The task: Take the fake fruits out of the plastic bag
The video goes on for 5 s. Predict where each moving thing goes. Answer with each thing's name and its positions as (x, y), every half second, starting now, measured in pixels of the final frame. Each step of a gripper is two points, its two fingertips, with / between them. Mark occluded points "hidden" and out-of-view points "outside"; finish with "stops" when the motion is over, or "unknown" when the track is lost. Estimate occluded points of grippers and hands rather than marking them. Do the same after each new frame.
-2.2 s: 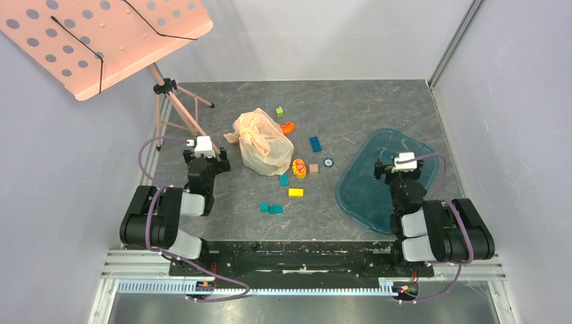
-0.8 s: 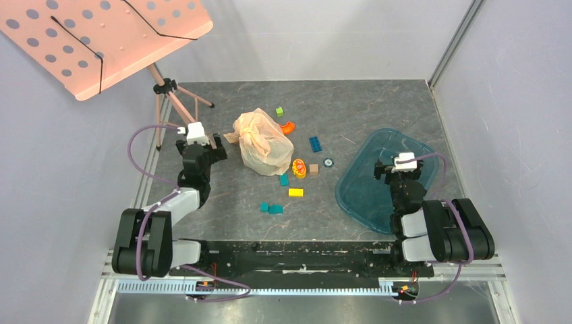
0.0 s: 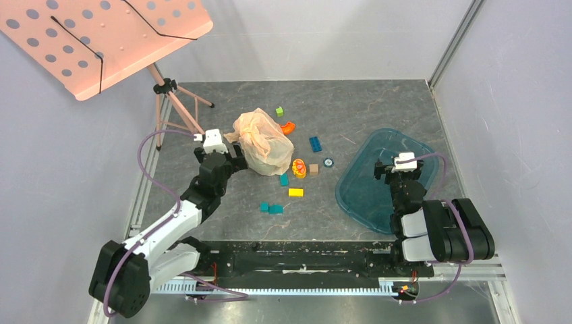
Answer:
peach plastic bag: (262, 143) (264, 142) (266, 142) (270, 140) (276, 135) (281, 135) (284, 148) (286, 159) (287, 163) stops
robot's left gripper: (218, 154)/(242, 150) (232, 145)/(255, 142) (243, 140)/(261, 138) (259, 138)/(260, 138) (272, 119)/(272, 119) (280, 113)/(280, 113) (288, 134)/(288, 134) (285, 153)/(285, 153) (285, 160)/(285, 160) stops
robot's right gripper: (377, 158)/(404, 155) (377, 158)/(404, 155) (377, 158)/(404, 155) (377, 158)/(404, 155) (381, 158)/(409, 158) (377, 140)/(404, 141) (350, 148)/(369, 133) (325, 163)/(331, 135) (313, 164)/(314, 136) (303, 160)/(302, 139) (303, 159)/(302, 151)

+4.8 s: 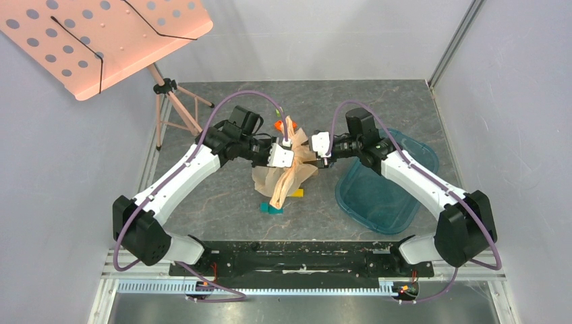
peach plastic bag: (284, 166) (284, 164) (292, 148) (298, 146) (301, 156) (298, 158) (299, 159) (295, 165) stops
robot's left gripper: (283, 161)/(283, 161) (283, 156)/(283, 156) (280, 138)/(280, 138) (270, 135)/(270, 135) (267, 142)/(267, 142) (267, 143)/(267, 143) (271, 145)/(271, 145) (272, 147)/(272, 147) (272, 147)/(272, 147) (272, 147)/(272, 147) (266, 142)/(276, 152)
robot's right gripper: (303, 162)/(301, 146) (303, 150)/(303, 149) (314, 124)/(314, 124) (335, 118)/(335, 118) (343, 135)/(343, 135) (332, 129)/(348, 116) (312, 133)/(318, 108) (313, 145)/(312, 123) (318, 146)/(316, 122) (315, 152)/(313, 135) (315, 141)/(314, 140)

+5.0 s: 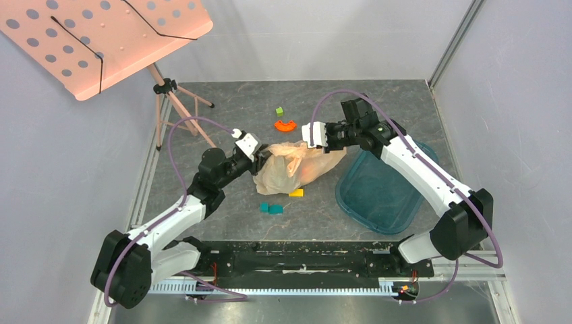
peach plastic bag: (294, 166) (293, 168) (293, 170) (293, 170) (293, 170) (295, 165) (299, 158) (298, 159) (301, 154) stops
robot's left gripper: (268, 145)/(274, 150) (266, 118)/(281, 145) (290, 137)/(295, 166) (295, 142)/(299, 167) (297, 155)/(297, 156) (292, 139)/(292, 139) (282, 132)/(282, 132) (280, 138)/(280, 138) stops
robot's right gripper: (315, 142)/(315, 140) (311, 140)/(311, 139) (312, 142)/(312, 141) (312, 143)/(312, 143) (312, 143)/(312, 142) (313, 125)/(313, 125) (322, 120)/(322, 120) (328, 131)/(328, 131) (333, 130)/(343, 129) (320, 119)/(342, 104) (315, 115)/(331, 105)

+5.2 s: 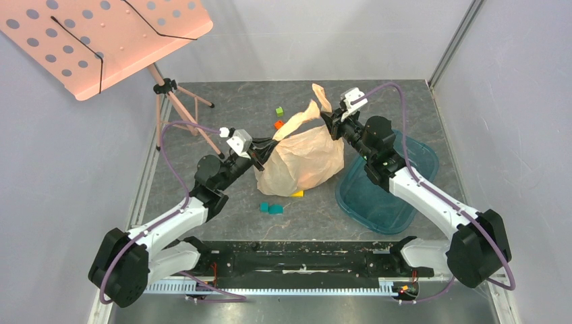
peach plastic bag: (302, 155) (299, 157) (299, 152) (302, 125) (292, 111) (296, 145) (295, 144) (295, 146) (293, 148) stops
fake orange: (306, 179) (306, 179) (307, 176) (315, 165) hidden hidden hidden hidden hidden hidden hidden
robot's left gripper: (279, 137)/(279, 137) (284, 121)/(292, 131) (287, 135)/(287, 136) (286, 83)/(286, 83) (274, 101)/(275, 102) (268, 130)/(277, 136) (264, 113)/(275, 120) (264, 124)/(264, 124) (257, 139)/(257, 139) (253, 130)/(253, 130) (253, 130)/(253, 130)
robot's right gripper: (322, 111)/(323, 111) (317, 115)/(317, 115) (316, 115)/(316, 115) (311, 65)/(311, 64) (317, 99)/(317, 99) (312, 141)/(313, 140) (311, 145)/(313, 143) (321, 144)/(321, 143) (318, 144)/(334, 134) (307, 103)/(307, 103) (266, 141)/(266, 141)

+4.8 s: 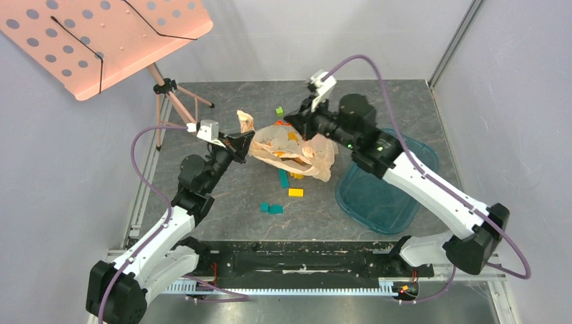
robot's left gripper: (253, 131)/(253, 131) (253, 130)/(253, 130) (253, 130)/(253, 130) (251, 131)/(251, 131) (244, 131)/(244, 131) (233, 137)/(250, 137) (205, 115)/(233, 115) (236, 108)/(236, 108) (281, 143)/(281, 143) (292, 145)/(292, 145) (288, 147)/(288, 147)
robot's right gripper: (285, 116)/(285, 116) (264, 143)/(264, 143) (261, 149)/(261, 149) (265, 152)/(266, 152) (290, 148)/(290, 147) (305, 144)/(305, 144) (297, 145)/(298, 145) (295, 146)/(295, 146) (293, 144)/(293, 144) (293, 144)/(293, 144) (297, 144)/(298, 144)

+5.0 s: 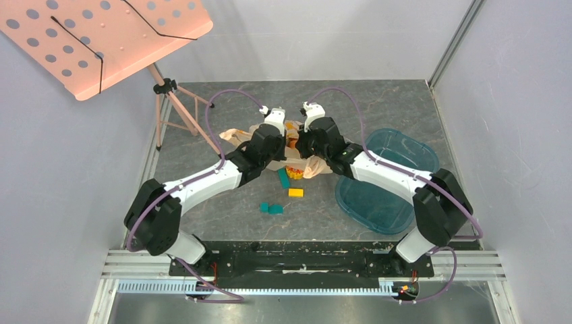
robot's left gripper: (284, 145)/(284, 145) (272, 153)/(272, 153) (260, 156)/(260, 156) (253, 158)/(253, 158) (253, 158)/(253, 158) (276, 148)/(276, 148) (286, 140)/(286, 140) (283, 139)/(283, 139) (279, 137)/(279, 137) (289, 142)/(289, 142) (286, 149)/(286, 149)
robot's right gripper: (297, 144)/(298, 144) (310, 146)/(310, 146) (325, 140)/(325, 140) (331, 128)/(332, 128) (327, 120)/(334, 117) (302, 123)/(309, 119) (292, 133)/(292, 133) (306, 155)/(306, 155) (312, 172)/(313, 172) (298, 151)/(299, 151) (293, 151)/(294, 150)

